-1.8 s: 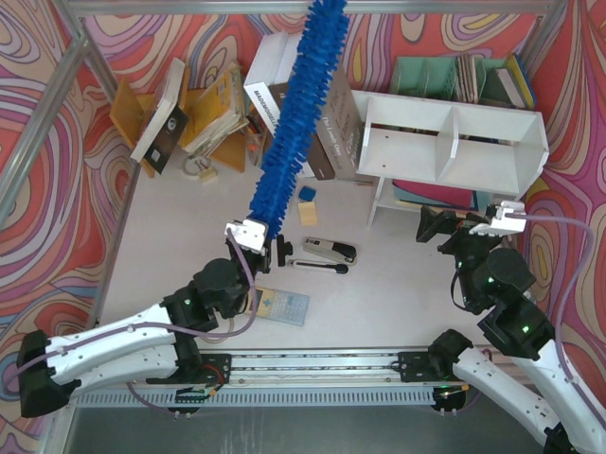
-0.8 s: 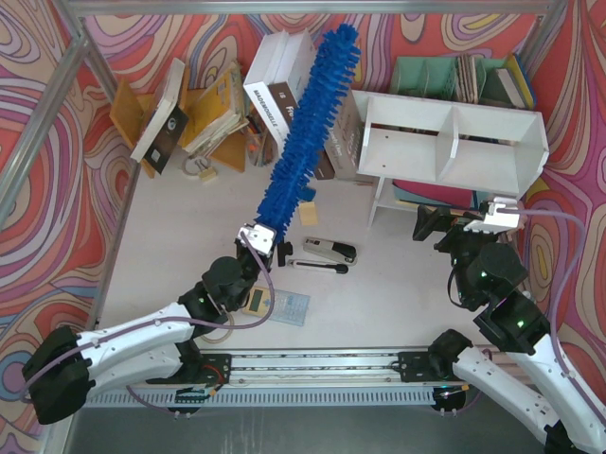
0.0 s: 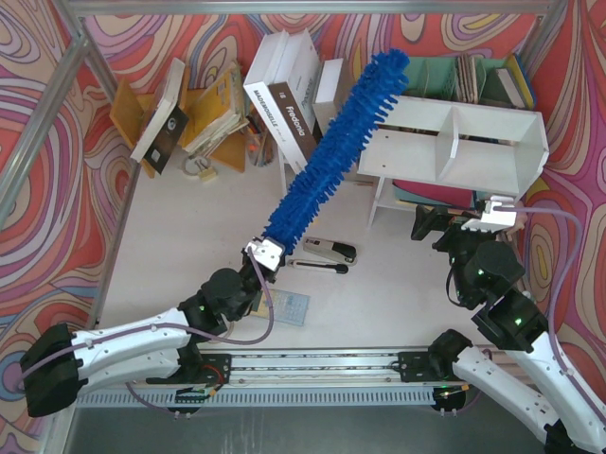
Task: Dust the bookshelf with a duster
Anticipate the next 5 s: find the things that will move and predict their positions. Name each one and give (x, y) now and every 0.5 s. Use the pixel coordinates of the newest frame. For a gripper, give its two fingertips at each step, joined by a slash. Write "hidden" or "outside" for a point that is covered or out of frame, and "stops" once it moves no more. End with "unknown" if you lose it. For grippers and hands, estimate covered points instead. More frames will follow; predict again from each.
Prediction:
blue fluffy duster: (329, 164) (321, 164) (323, 178) (314, 156) (326, 181) (333, 196) (326, 173) (330, 177) (309, 157) (241, 136) (261, 146)
robot's left gripper: (276, 235)/(285, 241) (274, 236)/(283, 241) (280, 251)/(288, 256) (276, 235)/(284, 240) (280, 246)/(288, 251) (284, 257)/(291, 262) (280, 239)/(288, 244) (285, 246)/(293, 251) (279, 237)/(288, 242) (248, 224)/(258, 227) (261, 231)/(270, 233)

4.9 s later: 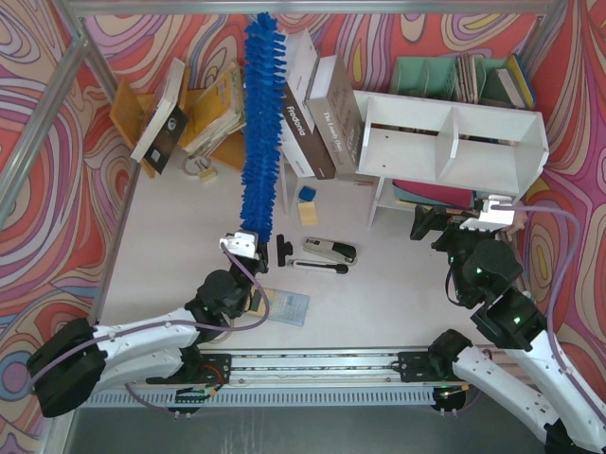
blue fluffy duster: (260, 147) (261, 142) (267, 141) (292, 157) (317, 174) (326, 184) (323, 177) (317, 172) (320, 179) (315, 186) (315, 174)
robot's left gripper: (258, 230)/(267, 232) (261, 230)/(270, 232) (260, 227)/(270, 230) (274, 243)/(282, 248) (272, 241)/(280, 246) (278, 247)/(286, 252) (277, 241)/(285, 246) (276, 249)/(284, 254) (276, 246)/(284, 251) (274, 253)/(281, 257) (276, 251)/(284, 256)

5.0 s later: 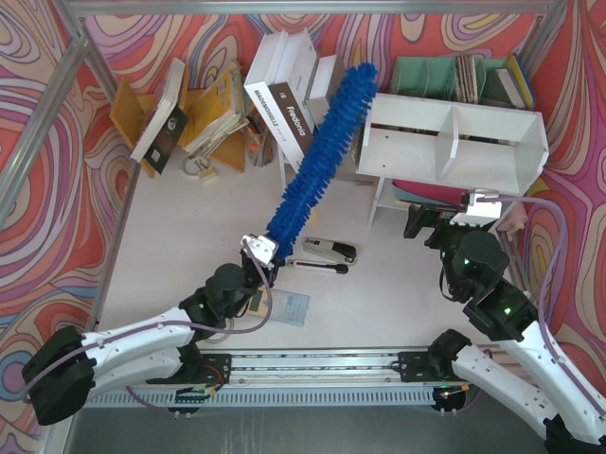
blue fluffy duster: (315, 173) (317, 190) (327, 199) (340, 186) (221, 150) (193, 144) (229, 163) (236, 160) (229, 147) (232, 144) (237, 144)
robot's left gripper: (276, 247)/(284, 252) (276, 258)/(284, 263) (282, 266)/(289, 271) (290, 260)/(298, 265) (230, 227)/(240, 229) (201, 231)/(212, 230) (231, 252)/(241, 252) (233, 248)/(243, 248) (233, 243)/(243, 244) (249, 252)/(258, 253) (235, 234)/(244, 234)

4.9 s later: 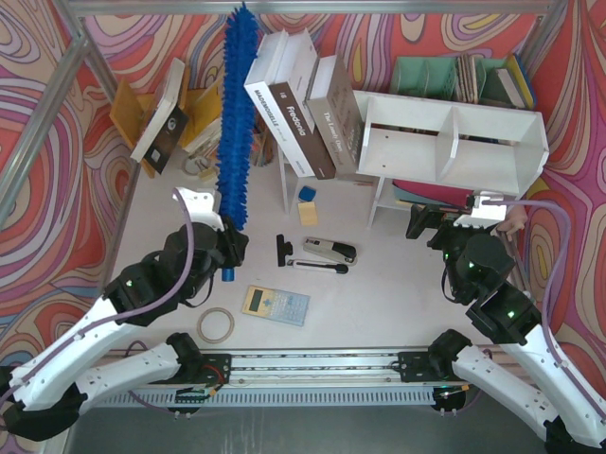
blue fluffy duster: (235, 141) (249, 159) (262, 178) (267, 180) (264, 174) (266, 177) (266, 179) (264, 179) (264, 179) (270, 184) (268, 185)
robot's left gripper: (237, 236)/(247, 237) (239, 240)/(249, 241) (249, 255)/(258, 255) (254, 269)/(263, 270) (250, 250)/(259, 251) (249, 257)/(258, 259) (245, 260)/(254, 262) (249, 264)/(258, 267) (237, 256)/(246, 258) (248, 271)/(257, 273) (241, 267)/(250, 269)

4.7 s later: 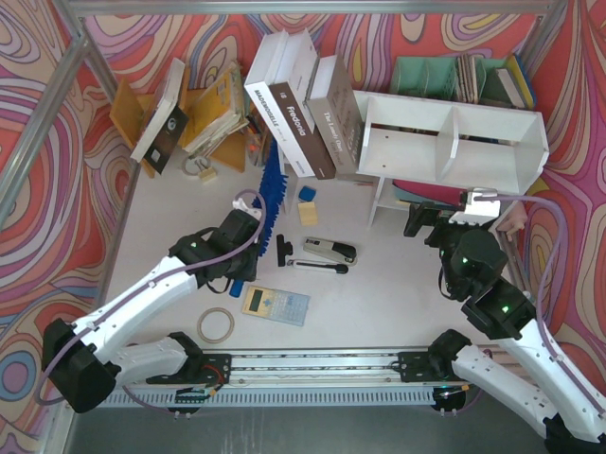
blue fluffy duster: (273, 187) (264, 184) (277, 192) (272, 187) (270, 187) (266, 184) (271, 186) (275, 191) (273, 189) (275, 192) (253, 177)
robot's left gripper: (247, 271)/(255, 273) (242, 265)/(251, 267) (247, 277)/(256, 279) (240, 265)/(249, 266) (245, 275)/(254, 277) (237, 260)/(246, 262) (248, 271)/(256, 273) (245, 278)/(254, 280) (249, 274)/(258, 276) (248, 283)/(257, 285) (235, 258)/(245, 259)

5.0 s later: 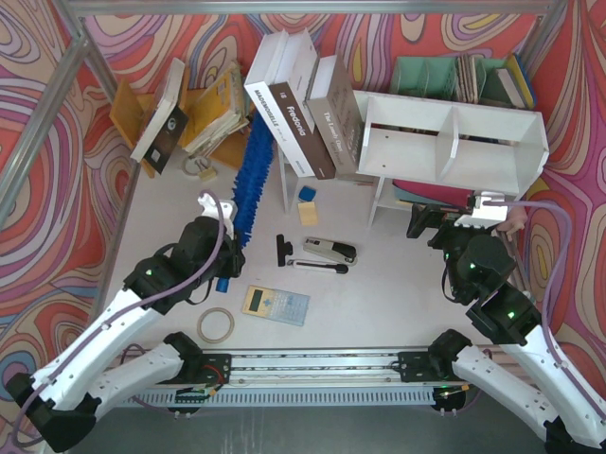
blue fluffy duster: (252, 176) (270, 183) (258, 180) (265, 183) (246, 176) (197, 142) (213, 111) (312, 116) (346, 159) (381, 202) (387, 213)
robot's left gripper: (235, 257)/(245, 259) (245, 265)/(253, 267) (236, 261)/(246, 263) (241, 268)/(250, 270) (226, 257)/(236, 259) (196, 236)/(206, 236) (219, 201)/(229, 202) (302, 229)/(309, 235) (343, 258)/(351, 263) (332, 281)/(340, 286) (331, 291)/(339, 297)
robot's right gripper: (417, 204)/(457, 209) (417, 204)/(457, 209) (417, 204)/(456, 209) (417, 204)/(456, 209) (418, 204)/(458, 209) (422, 204)/(461, 210) (427, 203)/(467, 210) (429, 202)/(470, 210) (447, 203)/(486, 215) stops

